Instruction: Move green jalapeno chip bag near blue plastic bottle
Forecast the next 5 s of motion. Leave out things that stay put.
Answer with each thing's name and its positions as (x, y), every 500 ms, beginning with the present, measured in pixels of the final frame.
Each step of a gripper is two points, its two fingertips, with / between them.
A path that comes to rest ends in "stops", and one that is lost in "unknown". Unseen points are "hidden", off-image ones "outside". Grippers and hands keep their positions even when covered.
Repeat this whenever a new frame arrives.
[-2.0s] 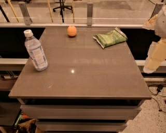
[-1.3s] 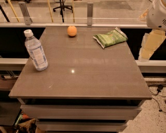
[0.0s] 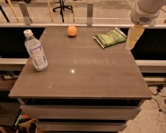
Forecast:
robot gripper with yellow fingers: (129, 49)/(129, 14) (124, 49)/(125, 16) (120, 49)/(121, 19) (119, 48)/(120, 19) (119, 46)/(118, 20) (118, 46)/(116, 20) (115, 46)/(114, 21) (114, 47)/(111, 23) (112, 46)/(109, 28) (111, 43)/(108, 33) (109, 42)/(108, 35)

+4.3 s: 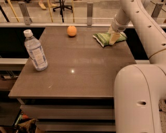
green jalapeno chip bag: (110, 38) (110, 37) (110, 36) (110, 36) (109, 35) (110, 33) (107, 35) (101, 42) (93, 50) (88, 54) (86, 55)
robot gripper with yellow fingers: (111, 44)/(108, 32) (110, 42)/(108, 34) (109, 41)/(108, 34) (109, 41)/(108, 34) (109, 38)/(108, 32) (109, 37)/(108, 31) (107, 39)/(106, 32) (100, 46)/(99, 39) (92, 54)/(91, 47) (87, 59)/(87, 51) (85, 59)/(85, 52)

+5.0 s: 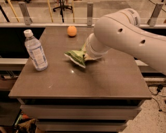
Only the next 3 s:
green jalapeno chip bag: (86, 55) (81, 56) (78, 58) (75, 60) (71, 60) stops
robot gripper with yellow fingers: (85, 59)/(85, 52) (80, 61)/(79, 53) (77, 65)/(77, 56) (74, 68)/(74, 58) (70, 69)/(71, 59) (70, 69)/(70, 59) (70, 70)/(70, 59)

